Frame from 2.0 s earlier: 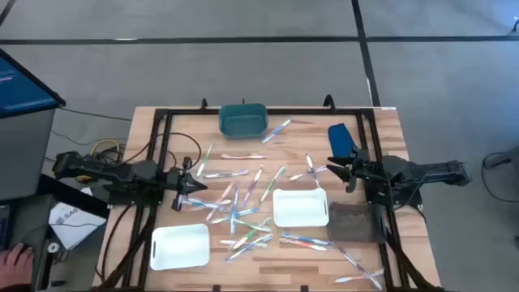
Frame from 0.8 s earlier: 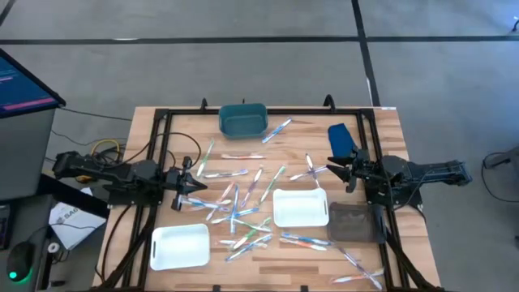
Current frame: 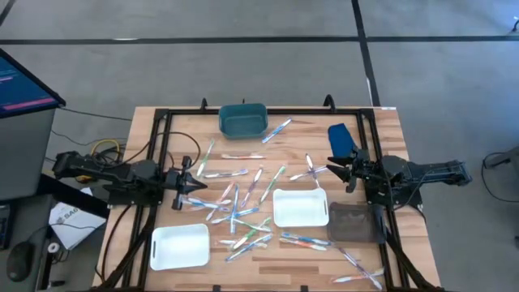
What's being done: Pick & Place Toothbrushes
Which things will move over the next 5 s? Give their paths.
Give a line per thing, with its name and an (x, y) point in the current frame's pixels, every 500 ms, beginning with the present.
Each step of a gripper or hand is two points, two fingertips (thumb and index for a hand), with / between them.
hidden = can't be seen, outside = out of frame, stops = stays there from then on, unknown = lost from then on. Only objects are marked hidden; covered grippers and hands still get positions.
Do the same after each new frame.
robot's left gripper: (208, 187)/(208, 187) (206, 163)/(206, 164) (163, 133)/(163, 134) (191, 122)/(191, 122) (202, 111)/(202, 111) (197, 108)/(197, 108) (197, 108)/(197, 108) (189, 105)/(189, 105) (216, 121)/(216, 121) (238, 138)/(238, 138) (238, 142)/(238, 142)
robot's right gripper: (326, 165)/(328, 158) (329, 159)/(330, 153) (357, 127)/(356, 123) (365, 123)/(363, 119) (382, 117)/(380, 111) (375, 120)/(374, 113) (375, 120)/(374, 113) (380, 118)/(378, 112) (397, 113)/(393, 107) (385, 114)/(382, 109) (362, 118)/(362, 114)

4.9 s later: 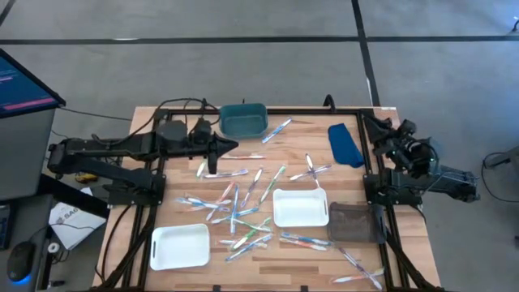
robot's left gripper: (239, 143)/(239, 143) (232, 128)/(232, 128) (240, 136)/(240, 136) (241, 136)/(241, 136) (241, 136)/(241, 137) (241, 137)/(241, 137) (241, 137)/(241, 137) (241, 137)/(241, 137) (244, 140)/(244, 141) stops
robot's right gripper: (362, 118)/(363, 114) (350, 118)/(350, 116) (326, 127)/(328, 123) (312, 147)/(314, 140) (304, 163)/(306, 156) (307, 173)/(308, 166) (309, 176)/(308, 168) (306, 178)/(305, 169) (305, 177)/(304, 169) (309, 175)/(312, 169) (308, 167)/(318, 166)

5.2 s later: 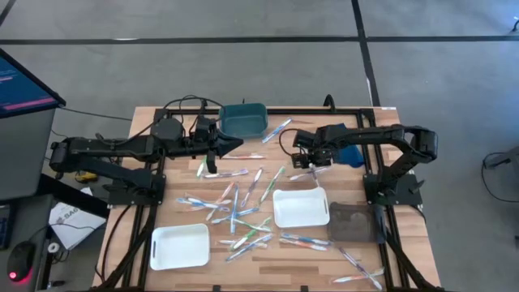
robot's right gripper: (305, 167)/(315, 166) (304, 170)/(315, 169) (302, 174)/(313, 174) (298, 173)/(309, 175) (300, 175)/(306, 167) (301, 173)/(309, 167) (300, 180)/(302, 170) (302, 184)/(305, 174) (302, 183)/(304, 173) (304, 181)/(305, 176) (299, 174)/(300, 173)

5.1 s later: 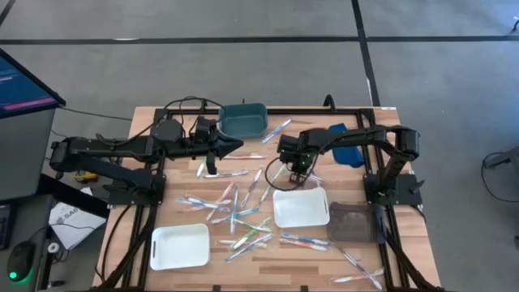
purple wrapped toothbrush: (304, 172) (289, 151) (277, 128) (272, 117) (263, 108) (255, 111) (251, 117) (249, 122) stops
hand on the right: outside outside outside outside outside (268, 286)/(276, 282) (268, 286)/(275, 282) (265, 285)/(272, 279) (260, 284)/(268, 274) (264, 286)/(272, 277) outside
robot's left gripper: (244, 143)/(244, 143) (244, 146)/(244, 146) (244, 148)/(244, 148) (244, 148)/(244, 148) (243, 141)/(243, 141) (239, 158)/(239, 158) (239, 158)/(239, 158) (240, 157)/(240, 157) (240, 158)/(240, 159) (241, 155)/(241, 155) (239, 147)/(239, 147)
robot's right gripper: (295, 170)/(296, 170) (280, 145)/(280, 144) (273, 124)/(274, 123) (263, 111)/(263, 110) (255, 97)/(255, 96) (249, 108)/(249, 108) (249, 109)/(249, 109) (250, 116)/(251, 115) (247, 117)/(249, 111) (247, 118)/(250, 110) (261, 128)/(264, 120)

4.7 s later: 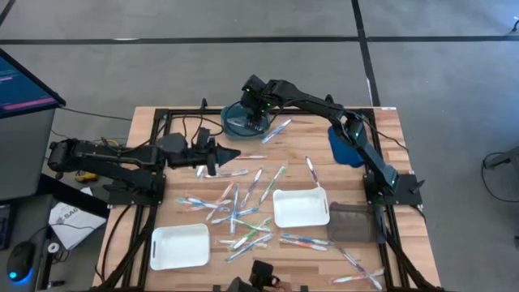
robot's left gripper: (241, 152)/(241, 152) (238, 148)/(238, 148) (236, 168)/(236, 168) (236, 167)/(236, 167) (236, 167)/(236, 167) (243, 169)/(243, 169) (253, 169)/(253, 169) (209, 149)/(209, 149) (207, 140)/(207, 140) (202, 159)/(202, 159) (205, 154)/(213, 156)
robot's right gripper: (250, 121)/(254, 112) (273, 137)/(277, 129) (274, 142)/(280, 135) (282, 136)/(288, 127) (292, 145)/(297, 135) (313, 149)/(317, 137) (311, 153)/(313, 144) (295, 169)/(294, 160) (291, 173)/(289, 164) (290, 161)/(288, 153) (290, 159)/(288, 151)

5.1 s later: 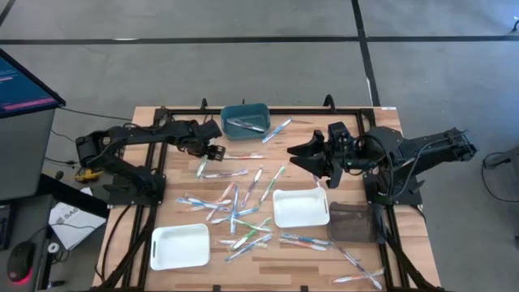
robot's left gripper: (204, 153)/(213, 155) (203, 154)/(211, 155) (201, 158)/(208, 160) (201, 157)/(207, 158) (203, 157)/(208, 159) (203, 157)/(208, 158) (202, 163)/(207, 165) (203, 165)/(204, 165) (200, 172)/(200, 172) stops

